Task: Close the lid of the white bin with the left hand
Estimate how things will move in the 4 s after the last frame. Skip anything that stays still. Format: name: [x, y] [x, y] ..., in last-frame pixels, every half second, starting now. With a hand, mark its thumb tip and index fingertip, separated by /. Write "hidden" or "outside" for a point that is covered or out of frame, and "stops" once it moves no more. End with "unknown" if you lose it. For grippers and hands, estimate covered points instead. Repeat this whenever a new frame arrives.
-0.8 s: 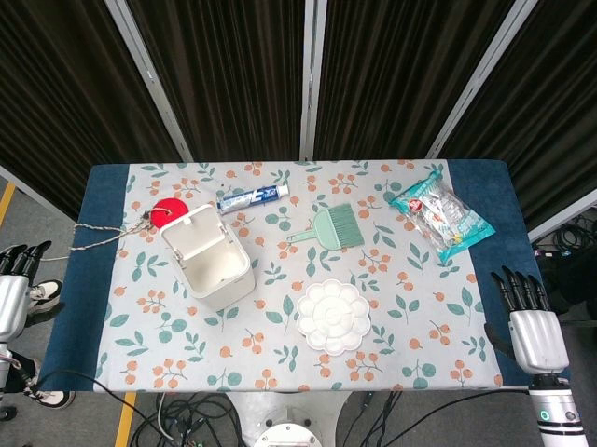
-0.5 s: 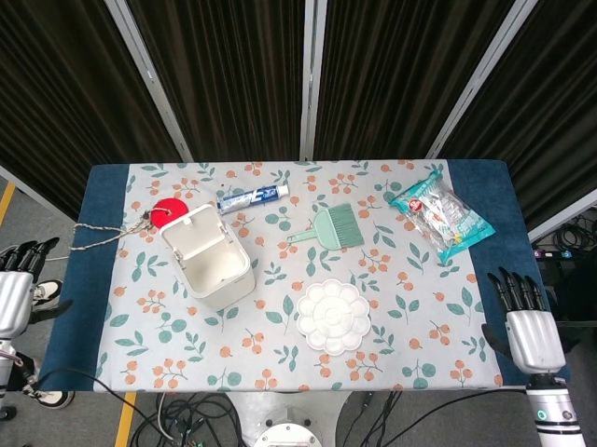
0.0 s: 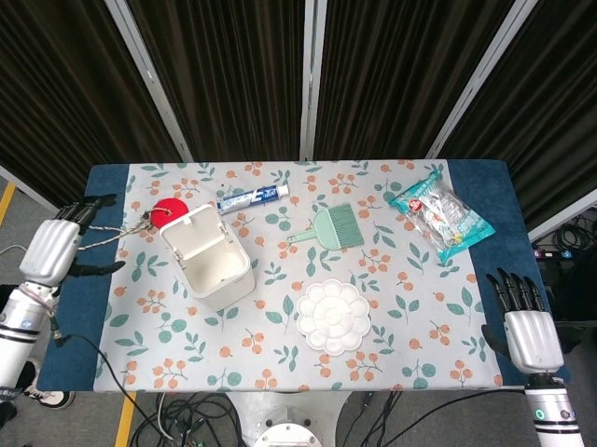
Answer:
left robot hand: [124, 263]/[116, 197] [172, 241]/[170, 182] [190, 238]/[192, 189] [197, 241]/[199, 195] [207, 263]/[211, 214] [218, 291]/[226, 236] [226, 309]/[236, 251] [230, 316]/[241, 258] [228, 309]/[238, 250]

